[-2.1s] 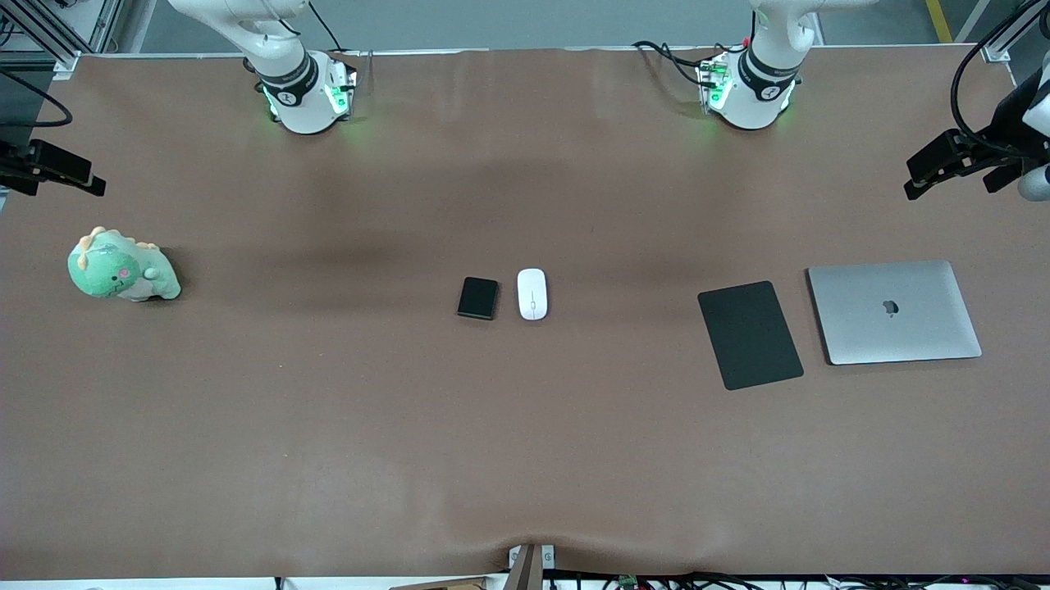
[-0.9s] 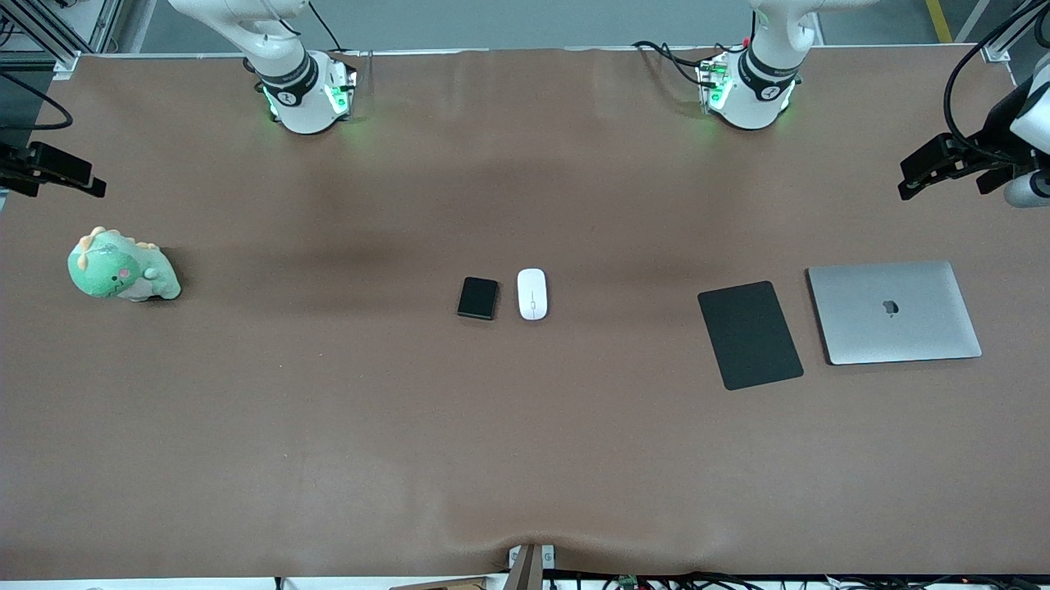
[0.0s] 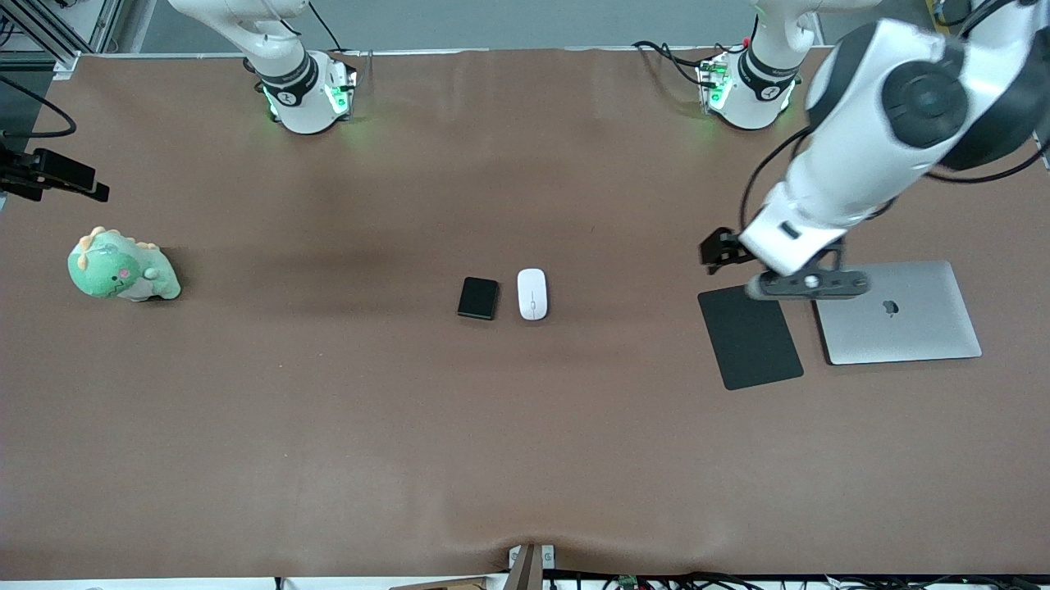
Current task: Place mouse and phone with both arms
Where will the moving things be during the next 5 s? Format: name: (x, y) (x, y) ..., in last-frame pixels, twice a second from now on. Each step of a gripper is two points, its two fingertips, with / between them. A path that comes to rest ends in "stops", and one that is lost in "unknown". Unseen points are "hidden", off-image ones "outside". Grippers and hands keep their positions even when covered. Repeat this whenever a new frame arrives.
white computer mouse: (532, 293) (532, 293) (532, 293) (532, 293) hidden hidden hidden (756, 334) stops
robot's left gripper: (712, 268)/(772, 268) (593, 287)/(645, 285) (534, 290)/(580, 287) (514, 293)/(556, 290) (515, 293)/(548, 289) (541, 313)/(568, 309) (672, 329)/(704, 327) (743, 338)/(773, 334) (744, 335)/(771, 331) (741, 340)/(769, 336) (747, 357)/(790, 350)
robot's right gripper: (44, 195)/(106, 195) (43, 195)/(106, 196) (50, 201)/(112, 201) (61, 205)/(121, 205) (66, 207)/(125, 208) (84, 206)/(141, 206) (147, 214)/(204, 207) (213, 228)/(269, 228) (275, 244)/(328, 247) (336, 260)/(386, 267) (371, 277)/(418, 284)

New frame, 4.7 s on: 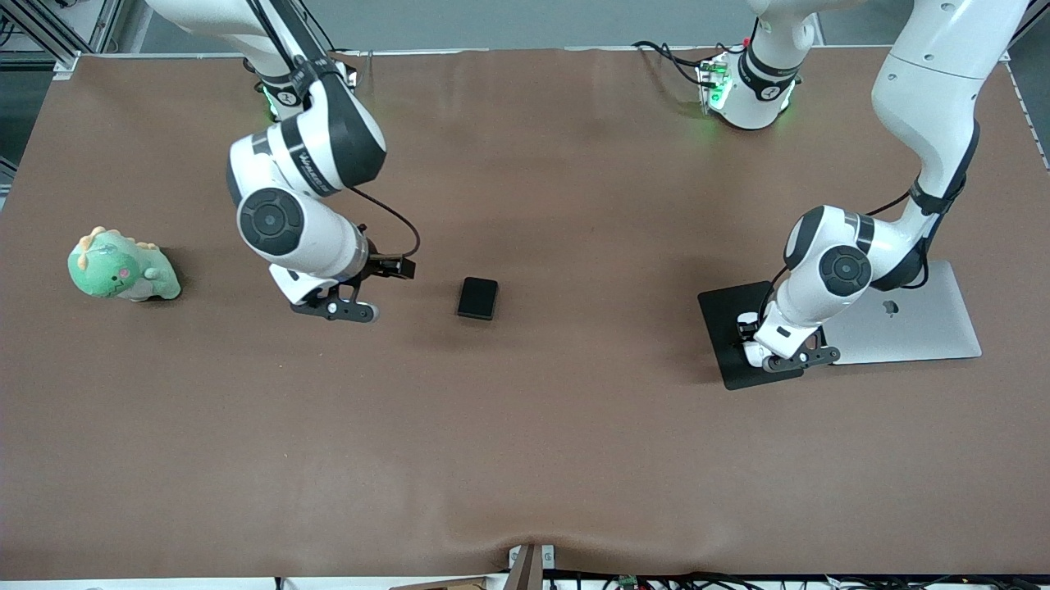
small black phone: (477, 298) (477, 298) (477, 298) (477, 298) (477, 298) (477, 298) (477, 298) (472, 299) (437, 301) (366, 299) (313, 295)
robot's left gripper: (737, 343)/(776, 337) (774, 365)/(823, 355) (860, 327)/(923, 314) (923, 266)/(990, 258) (901, 209)/(973, 205) (914, 194)/(985, 189) (911, 196)/(982, 190) (909, 199)/(979, 194) (903, 209)/(972, 203) stops
robot's right gripper: (355, 266)/(404, 272) (385, 285)/(431, 291) (419, 296)/(462, 301) (436, 303)/(478, 308) (451, 300)/(491, 306) (456, 297)/(495, 304) (463, 295)/(497, 301) (463, 297)/(495, 303) (423, 295)/(456, 305) (351, 296)/(384, 303) (293, 294)/(326, 298)

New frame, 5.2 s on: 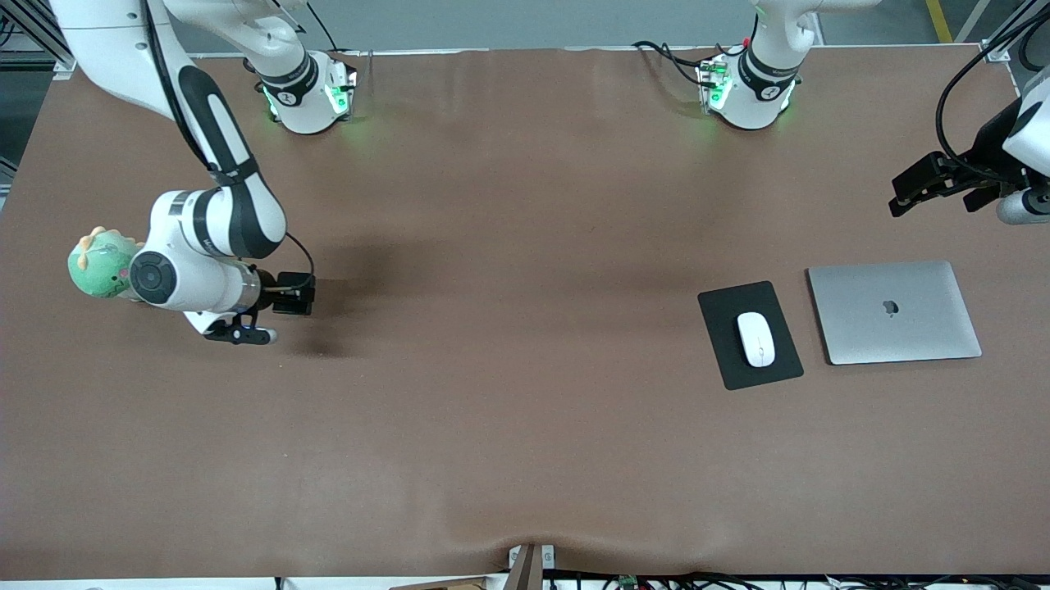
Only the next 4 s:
small black phone: (294, 293) (271, 288) (253, 284) stops
robot's right gripper: (277, 293)/(311, 295) (254, 287)/(285, 288) (237, 285)/(267, 284) (238, 284)/(273, 282) (219, 283)/(258, 280) (165, 273)/(208, 267) (123, 248)/(173, 242) (73, 203)/(132, 200) (38, 177)/(102, 174)

